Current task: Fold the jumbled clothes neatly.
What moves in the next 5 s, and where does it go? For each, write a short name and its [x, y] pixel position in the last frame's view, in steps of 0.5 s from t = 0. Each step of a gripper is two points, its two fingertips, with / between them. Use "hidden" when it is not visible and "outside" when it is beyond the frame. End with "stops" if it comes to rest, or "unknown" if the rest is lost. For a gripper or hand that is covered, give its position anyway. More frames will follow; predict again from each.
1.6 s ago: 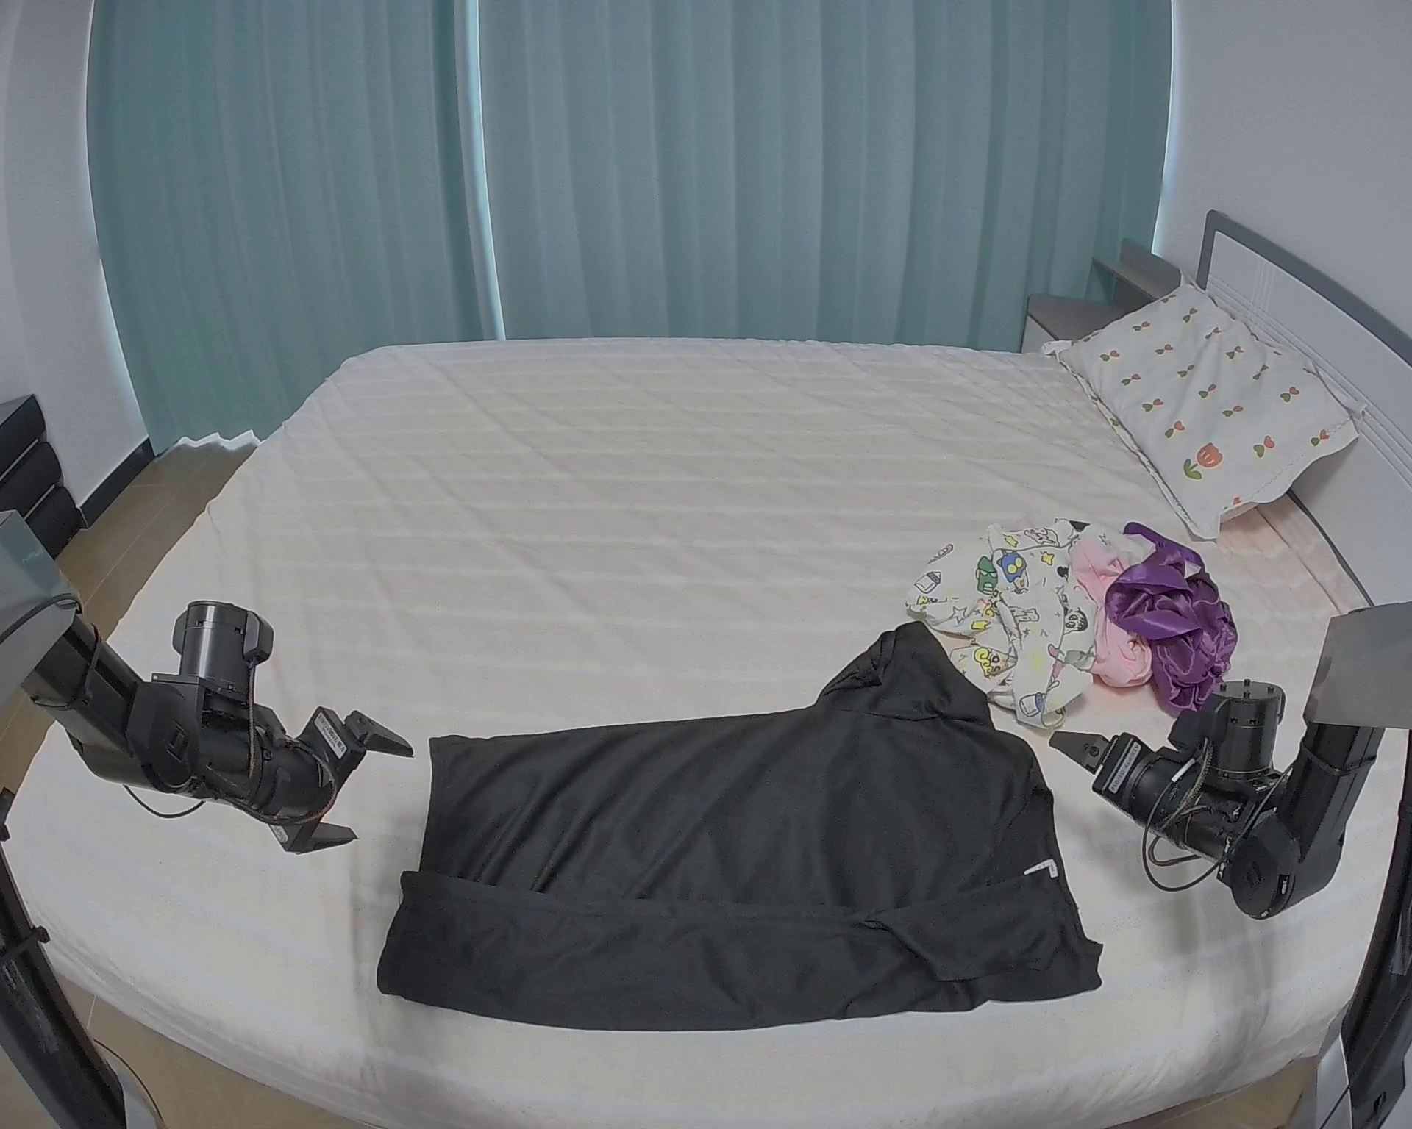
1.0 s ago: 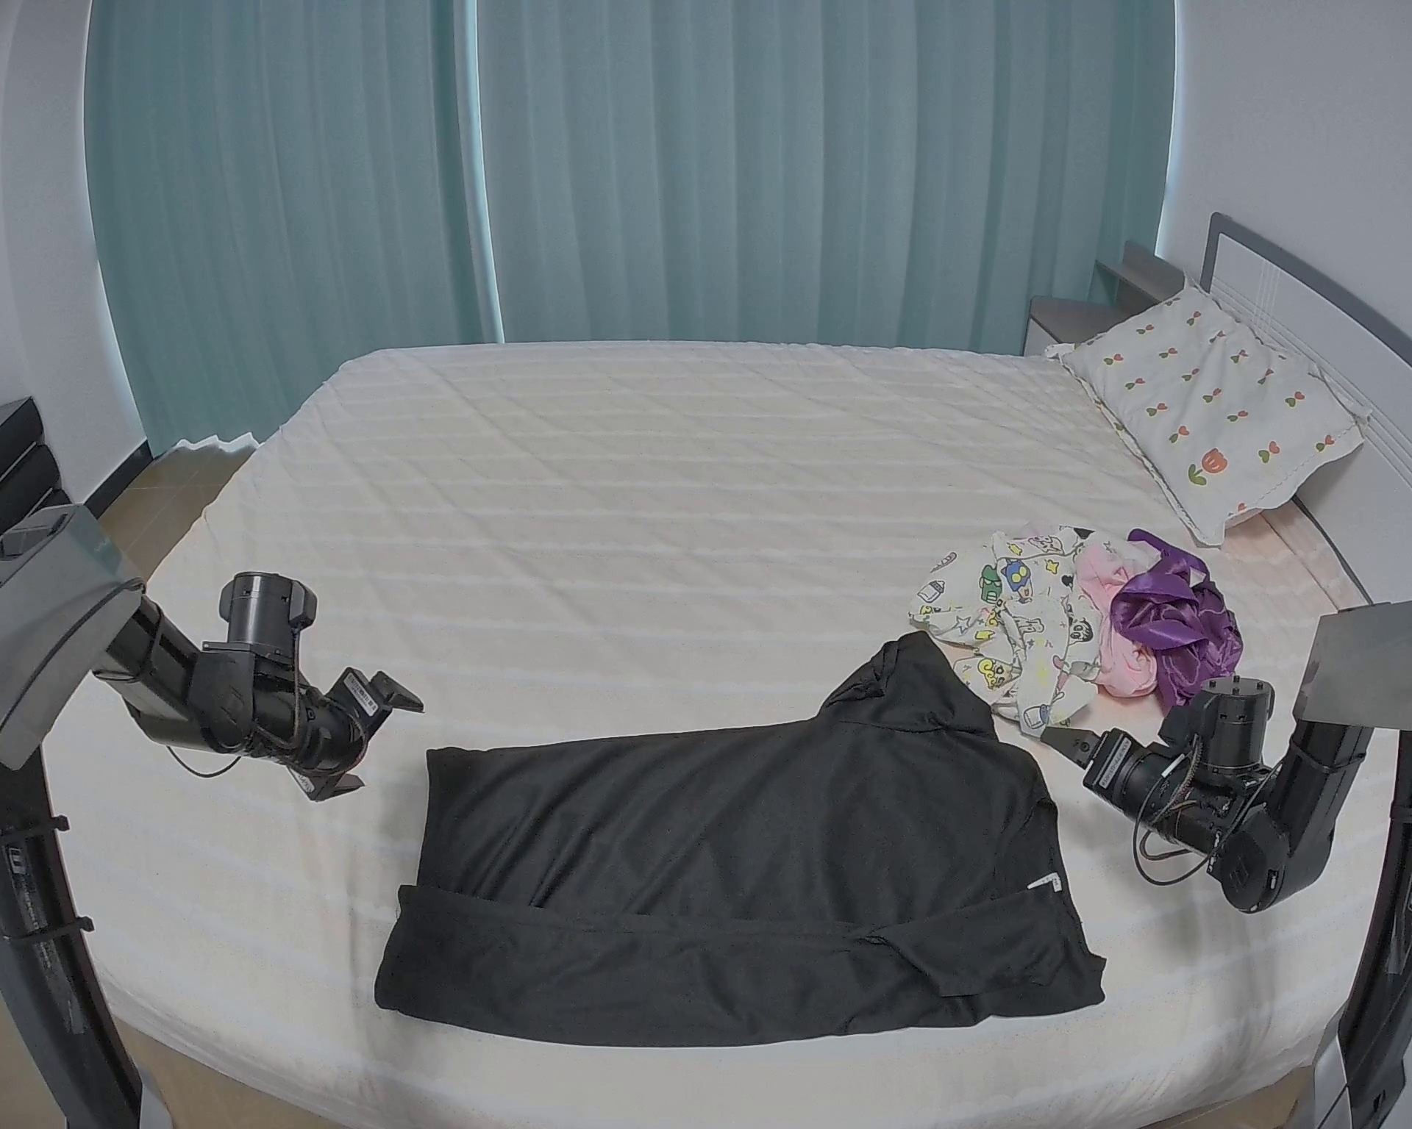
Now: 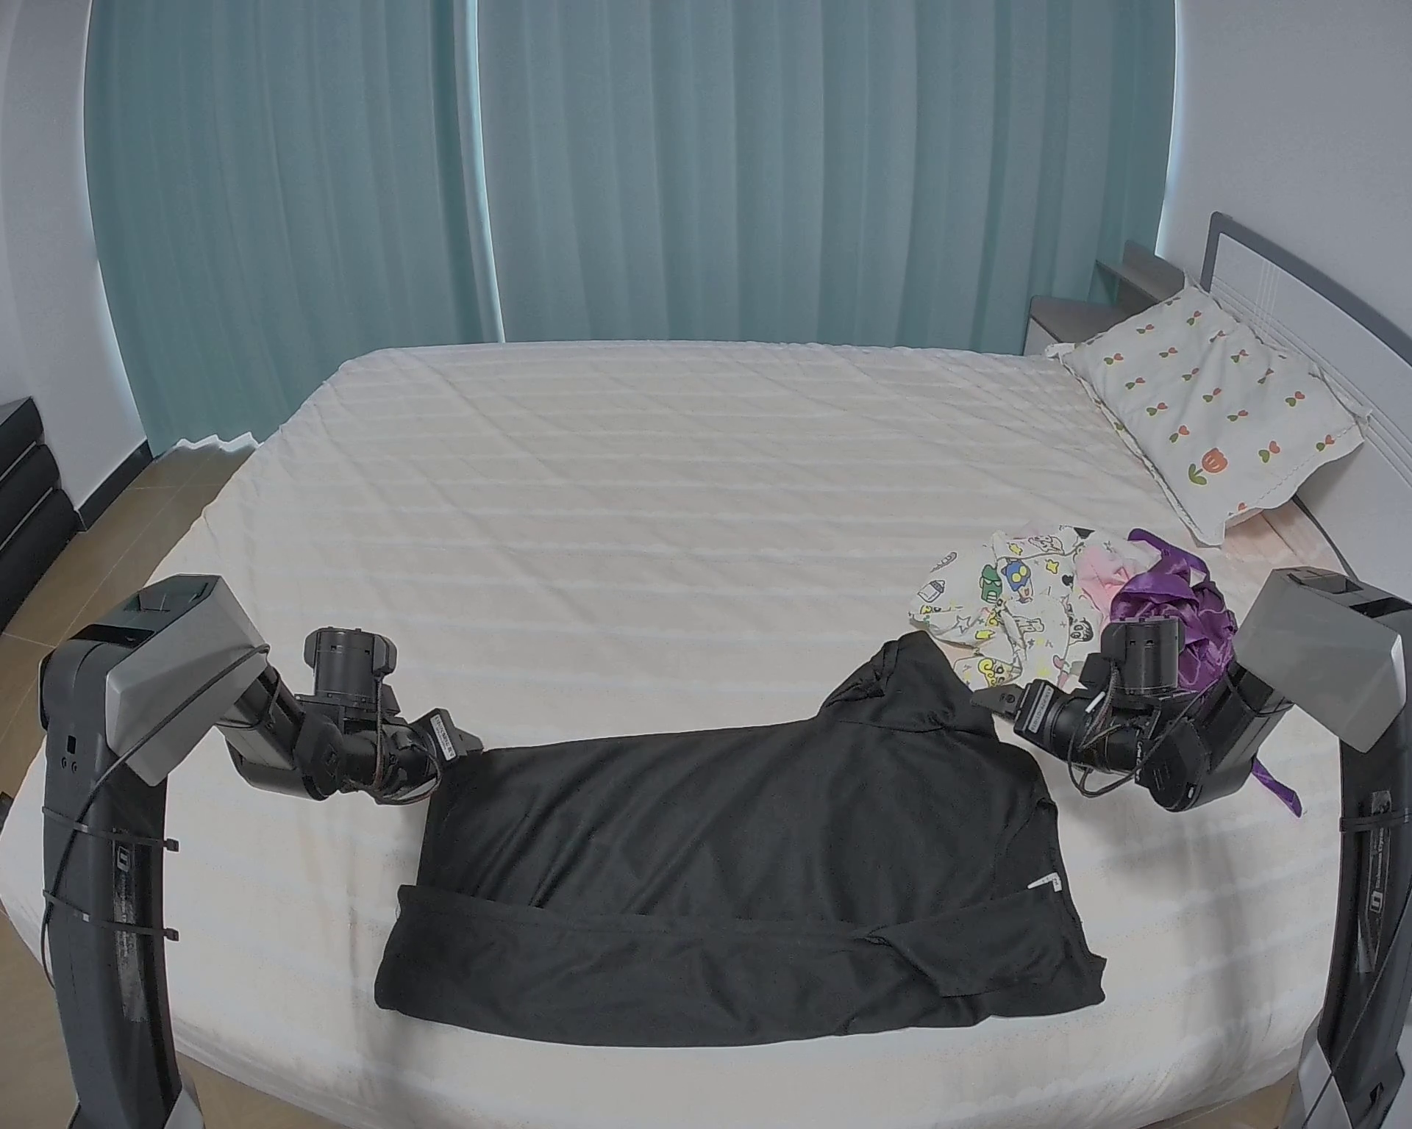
robot's left gripper: [438, 769]/[479, 746] [456, 748]/[460, 745] [455, 755]/[459, 753] [455, 754]/[459, 752] [434, 723]/[438, 721] [424, 709]/[427, 706] [413, 687]/[417, 684] [406, 717]/[410, 714] [398, 714]/[402, 711] [407, 690]/[411, 687] [395, 728]/[399, 725]
robot's right gripper: [977, 696]/[1038, 733] [951, 688]/[1011, 718] [937, 697]/[999, 719] [957, 703]/[964, 705] [986, 686]/[990, 687] [1008, 666]/[1012, 668] [1029, 676]/[1031, 679] [1034, 723]/[1037, 725] [1052, 717]/[1056, 718] [1067, 696]/[1070, 697] [1077, 735]/[1080, 737]

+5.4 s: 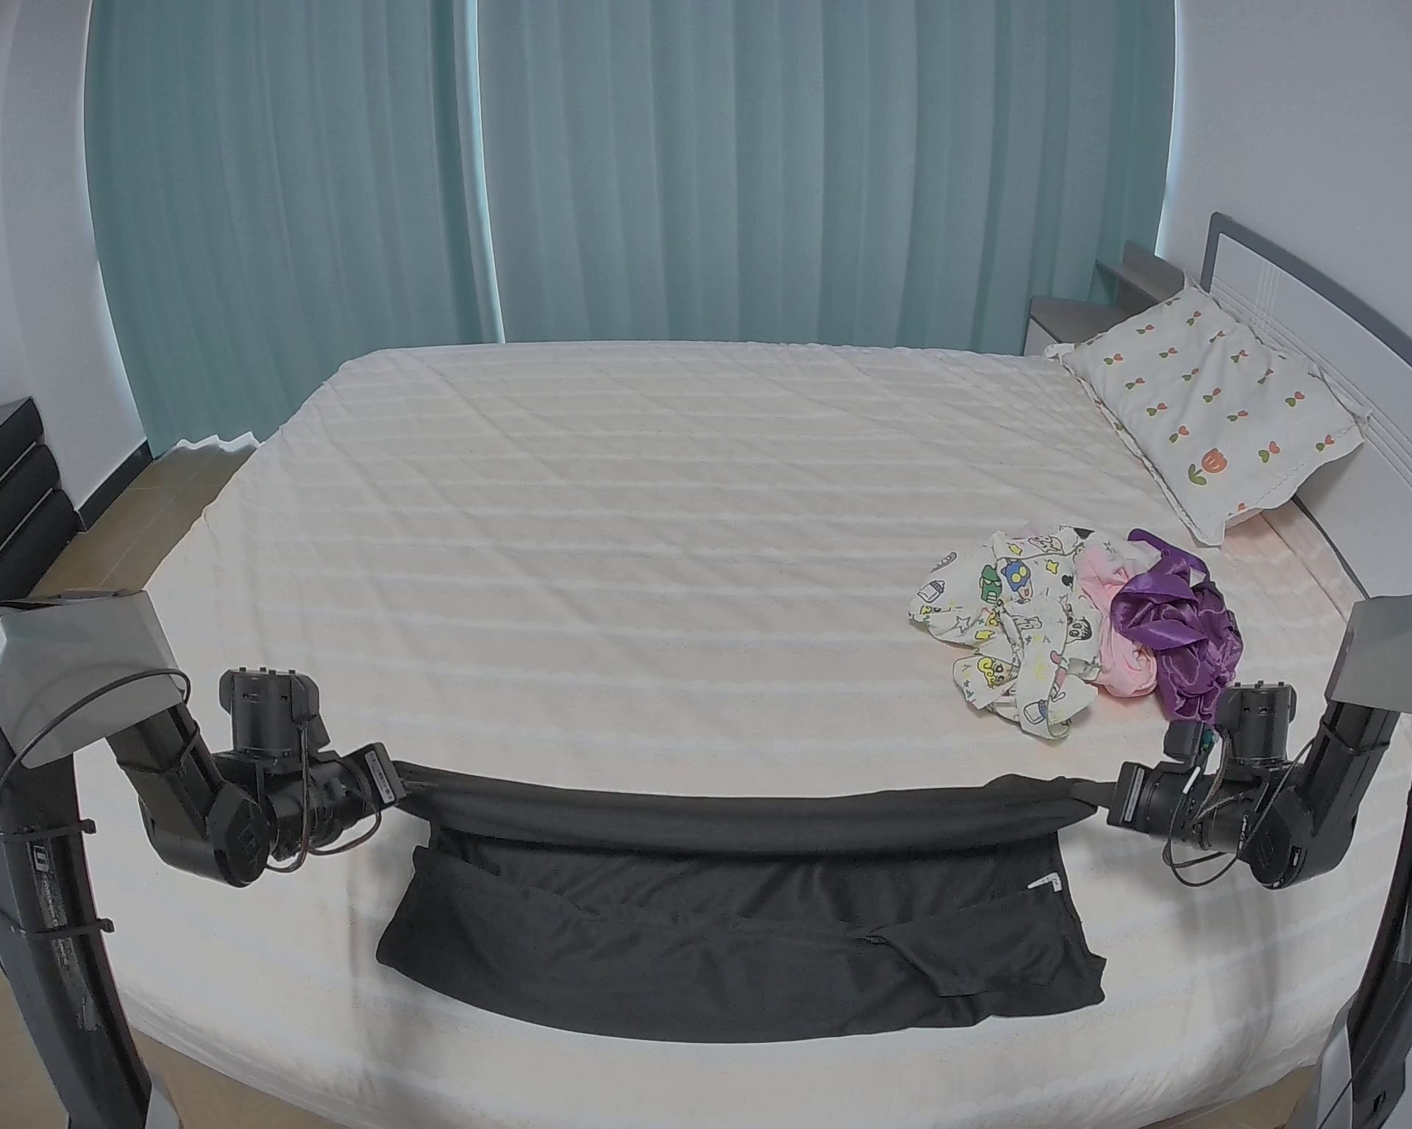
black T-shirt: [739, 904] [742, 918] [744, 920] [744, 920] [744, 920] [744, 920] [744, 920] [742, 904] [740, 879] [739, 867] [739, 867]
robot's left gripper: [386, 778]/[390, 776] [386, 869]/[406, 864] [347, 887]/[422, 857] [346, 844]/[392, 770] [354, 853]/[399, 779] [358, 864]/[405, 791] [364, 873]/[413, 801] [381, 892]/[433, 823] [385, 904]/[438, 835] stops
robot's right gripper: [1080, 786]/[1083, 787] [1069, 863]/[1073, 864] [1056, 830]/[1112, 843] [1000, 806]/[1059, 819] [984, 829]/[1033, 836] [1029, 856]/[1032, 857] [1042, 866]/[1046, 866] [1029, 836]/[1085, 867] [1036, 845]/[1085, 901] [993, 866]/[1047, 920] [993, 876]/[1032, 912]

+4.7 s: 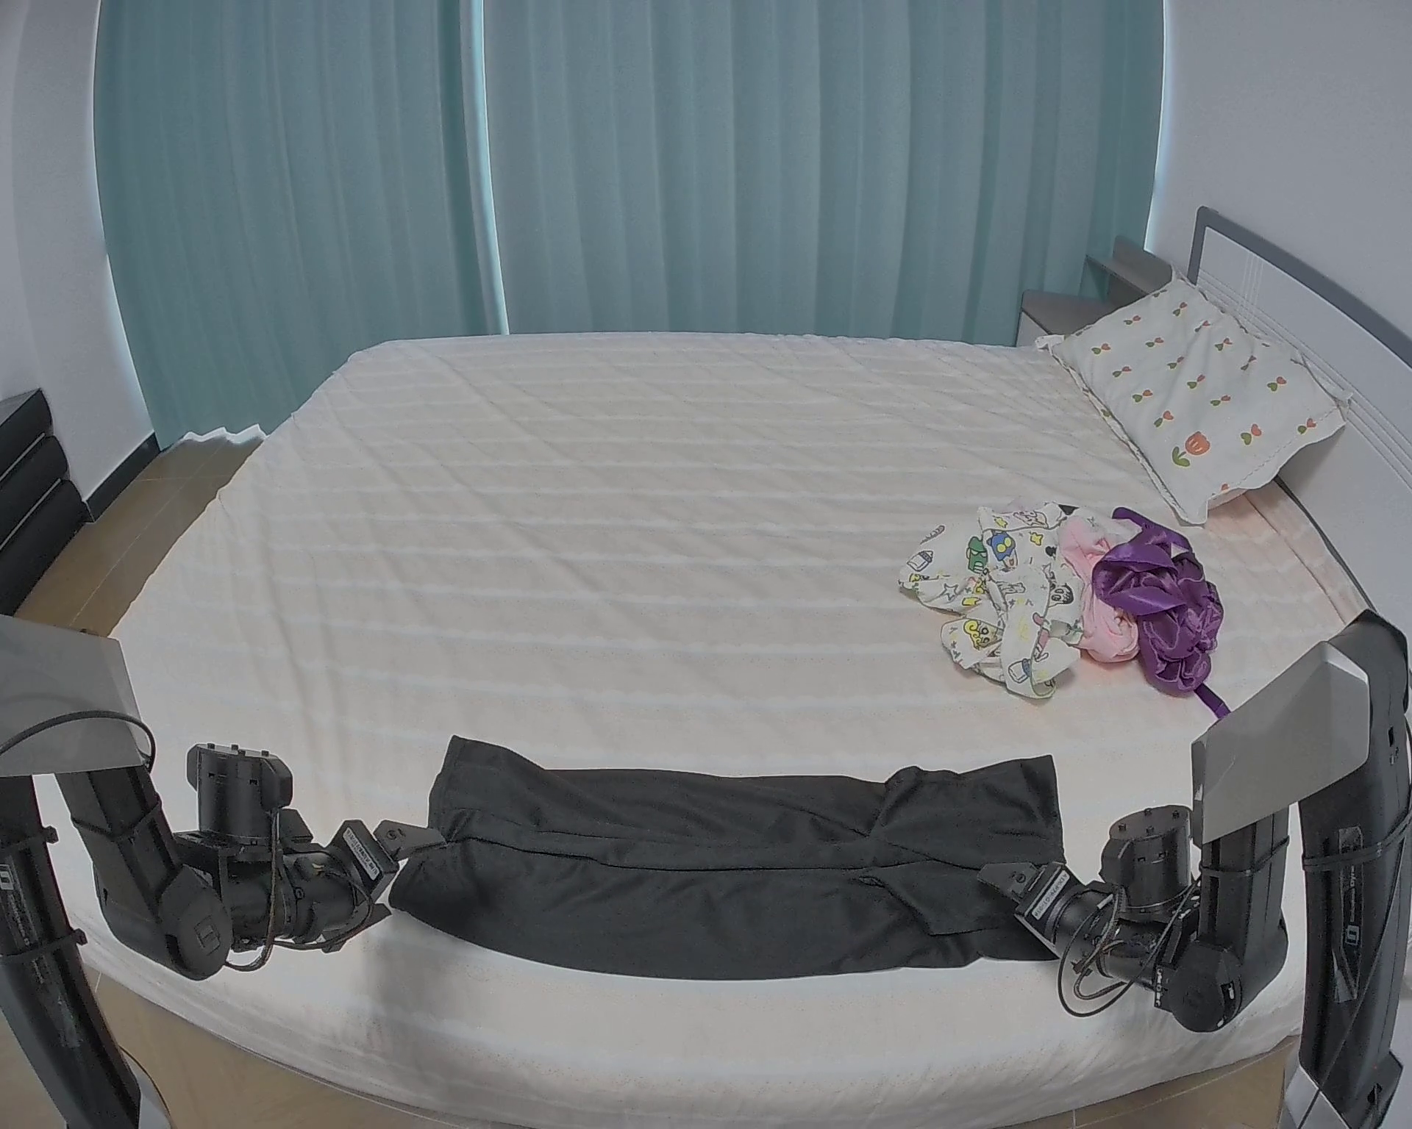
robot's left gripper: [387, 908]/[440, 841] [387, 908]/[440, 841] [387, 910]/[441, 842] [388, 910]/[441, 843] [388, 911]/[441, 843] [388, 911]/[441, 843] [388, 911]/[441, 844] [388, 911]/[442, 843] [388, 895]/[440, 828] [396, 780]/[451, 712] [436, 753]/[500, 701]
robot's right gripper: [987, 870]/[1041, 923] [1014, 904]/[1018, 908] [1028, 902]/[1031, 905] [1028, 917]/[1031, 920] [1032, 935]/[1035, 937] [997, 923]/[1064, 956] [1003, 860]/[1063, 902] [1007, 863]/[1067, 907] [1027, 850]/[1085, 895] [1012, 821]/[1067, 868] [1011, 825]/[1064, 876]

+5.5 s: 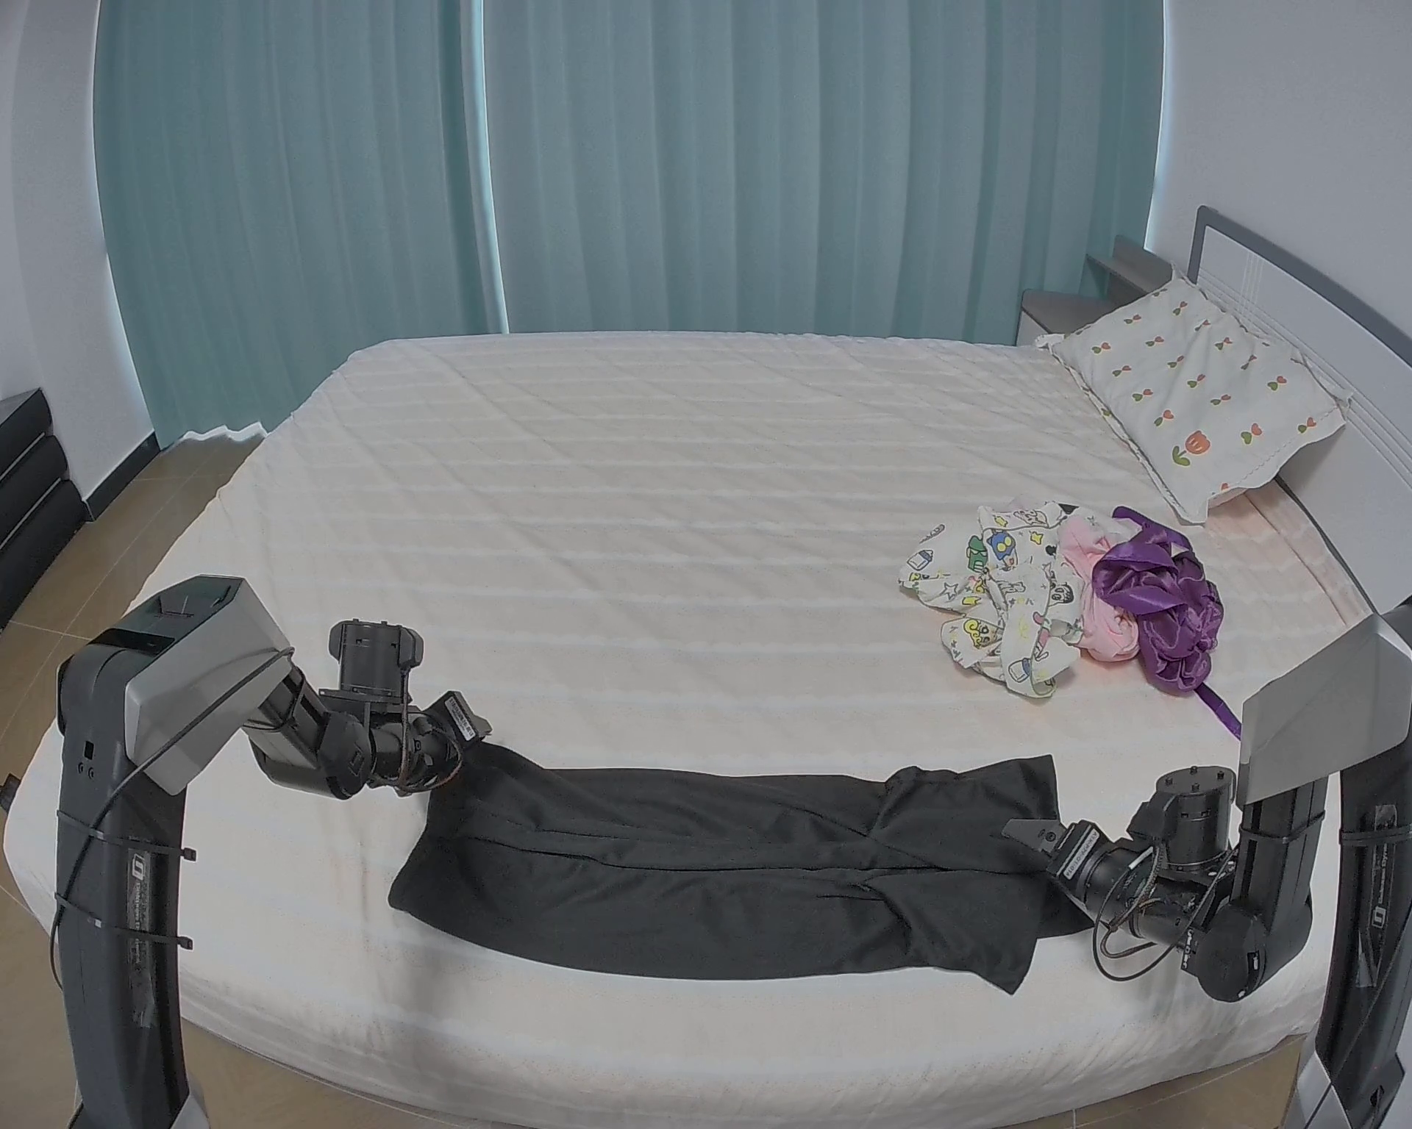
robot's left gripper: [452, 755]/[487, 728] [433, 741]/[436, 738] [408, 761]/[459, 714] [409, 794]/[474, 744] [426, 796]/[464, 774] [425, 787]/[430, 784] [407, 784]/[475, 747] [435, 792]/[471, 772] [440, 783]/[445, 781] [433, 773]/[437, 771] [432, 774]/[437, 771]
robot's right gripper: [1011, 826]/[1064, 877] [1012, 828]/[1065, 879] [1012, 827]/[1065, 879] [1012, 826]/[1065, 877] [1012, 825]/[1065, 877] [1011, 808]/[1062, 860] [1007, 809]/[1059, 861] [1000, 800]/[1051, 851] [982, 801]/[1037, 852] [989, 806]/[1049, 849] [1002, 818]/[1023, 832]

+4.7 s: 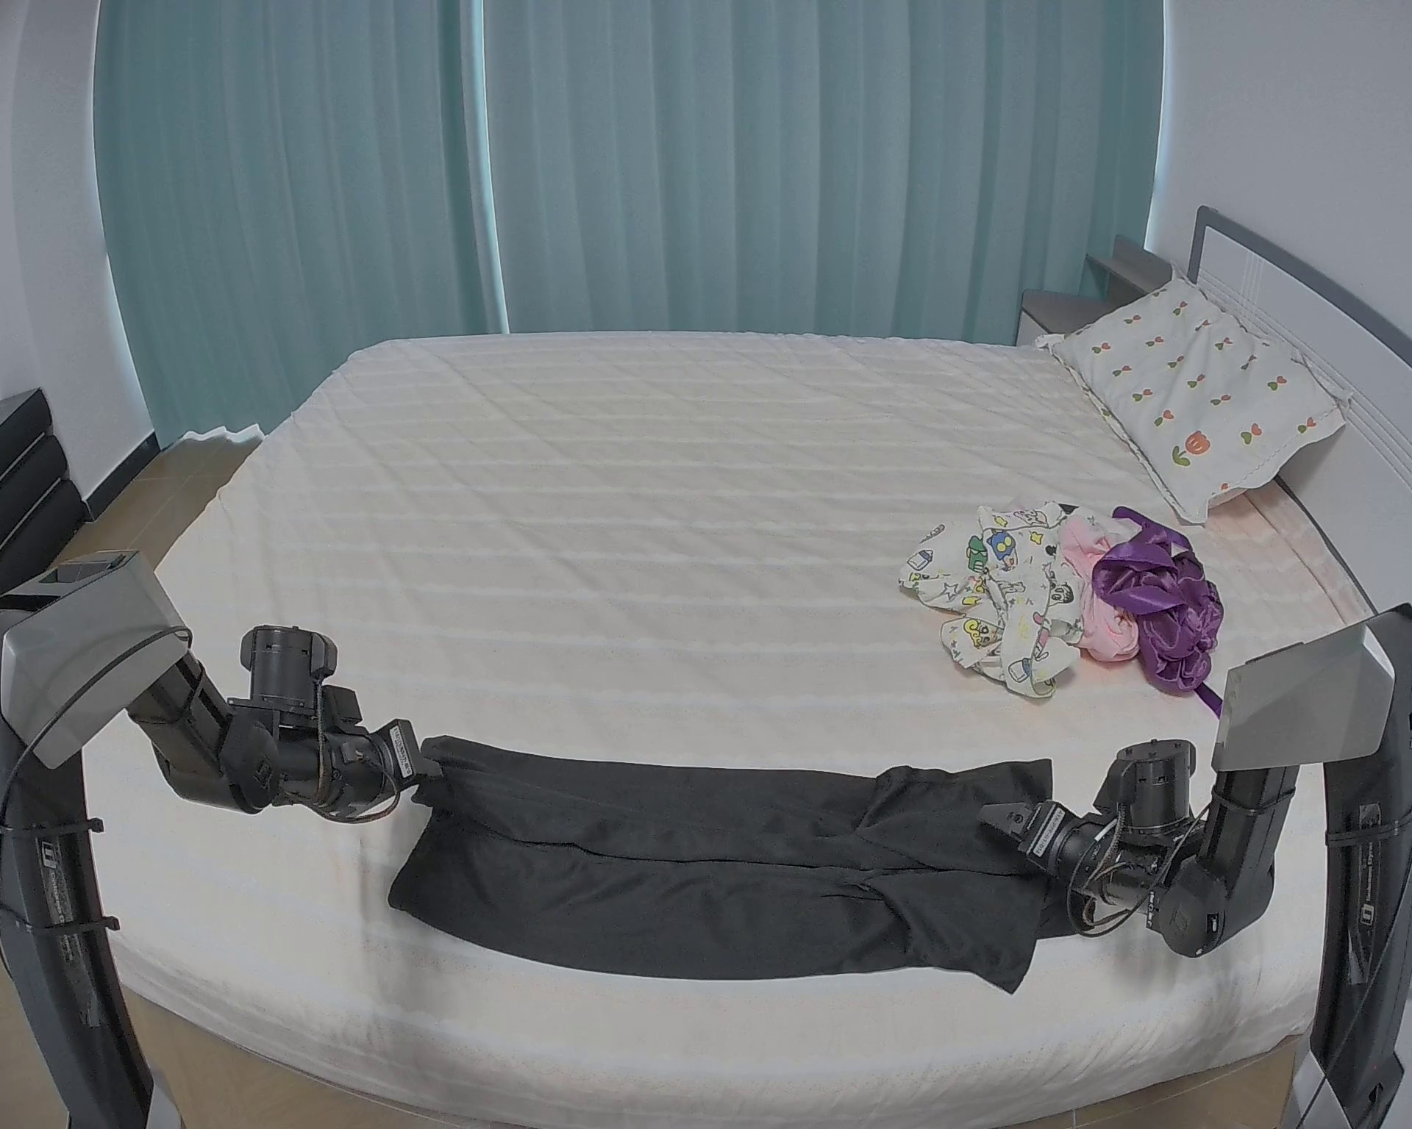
robot's left gripper: [432, 773]/[437, 771] [431, 772]/[435, 770] [421, 724]/[425, 721] [420, 771]/[424, 769] [418, 822]/[430, 817] [376, 853]/[443, 820] [375, 891]/[453, 873] [411, 908]/[416, 907] [391, 931]/[404, 929] [352, 888]/[430, 860] [384, 856]/[462, 828]
robot's right gripper: [986, 811]/[1047, 853] [1014, 810]/[1018, 813] [1033, 746]/[1037, 749] [1043, 784]/[1047, 786] [1031, 827]/[1048, 838] [1028, 797]/[1085, 843] [1035, 800]/[1091, 847] [1036, 798]/[1091, 845] [1031, 800]/[1087, 847] [1030, 796]/[1085, 846] [1017, 796]/[1067, 853]

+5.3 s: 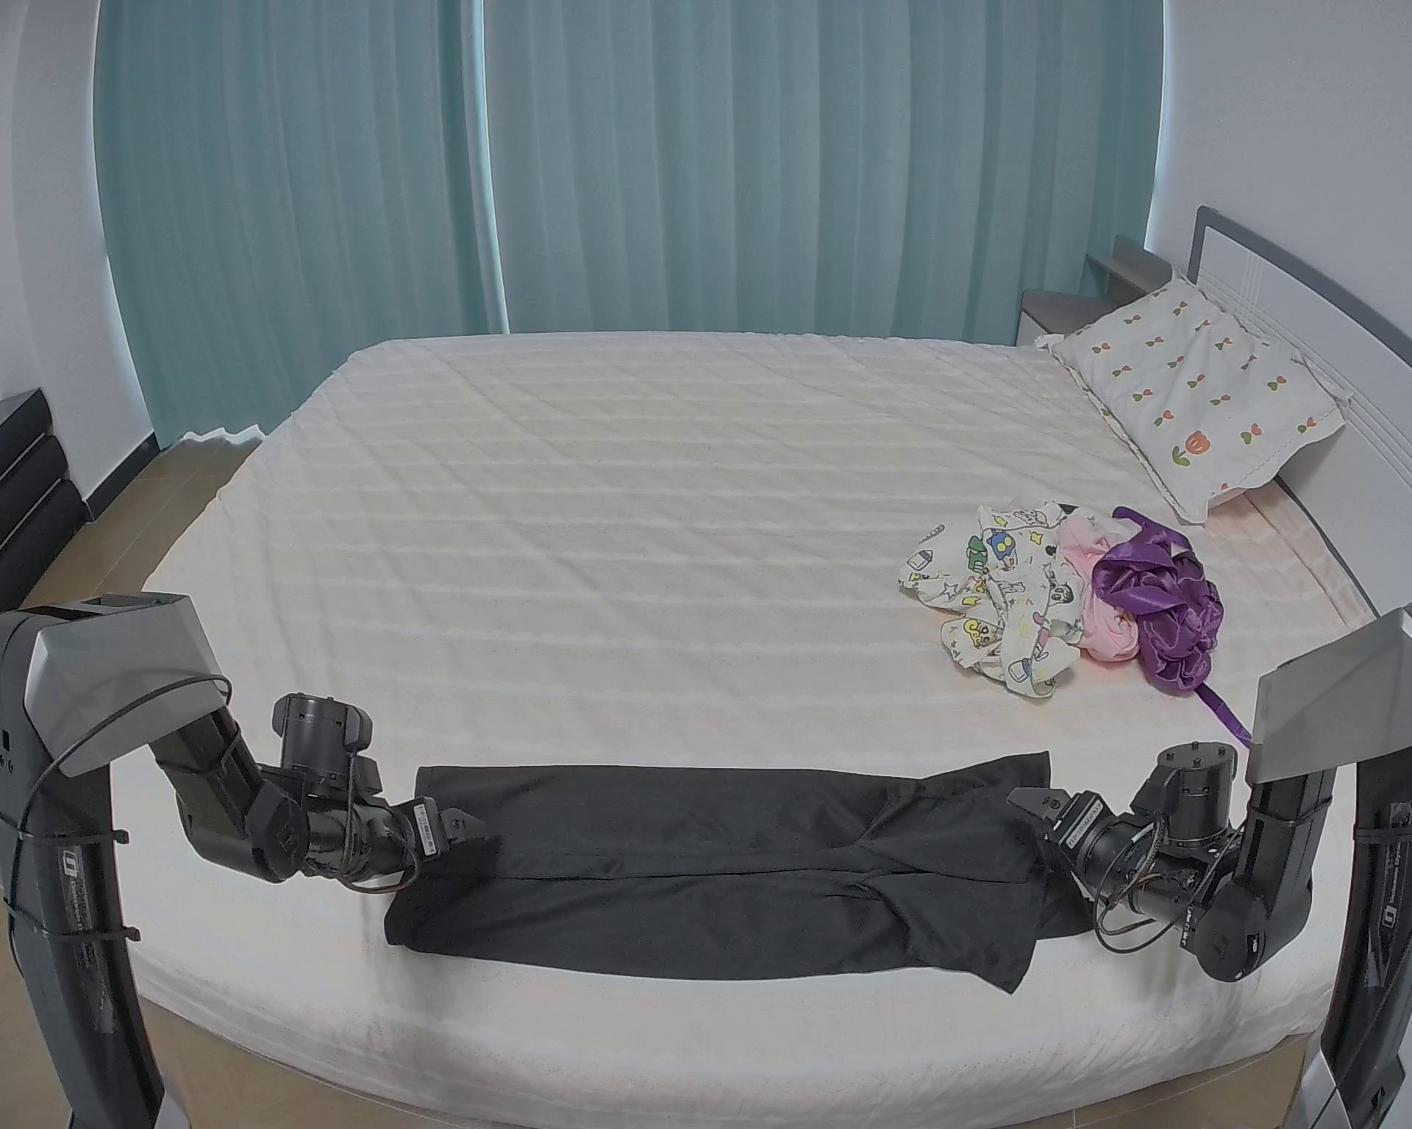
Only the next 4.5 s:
black T-shirt: [733, 869] [733, 869] [733, 869] [731, 870] [710, 870] [674, 869] [638, 869] [652, 872] [636, 876] [593, 882]
robot's left gripper: [401, 855]/[480, 831] [414, 861]/[496, 841] [409, 855]/[491, 834] [450, 848]/[456, 847] [400, 817]/[407, 814] [316, 792]/[323, 788] [304, 769]/[310, 764] [392, 761]/[400, 757] [481, 780]/[490, 775] [575, 797]/[585, 793]

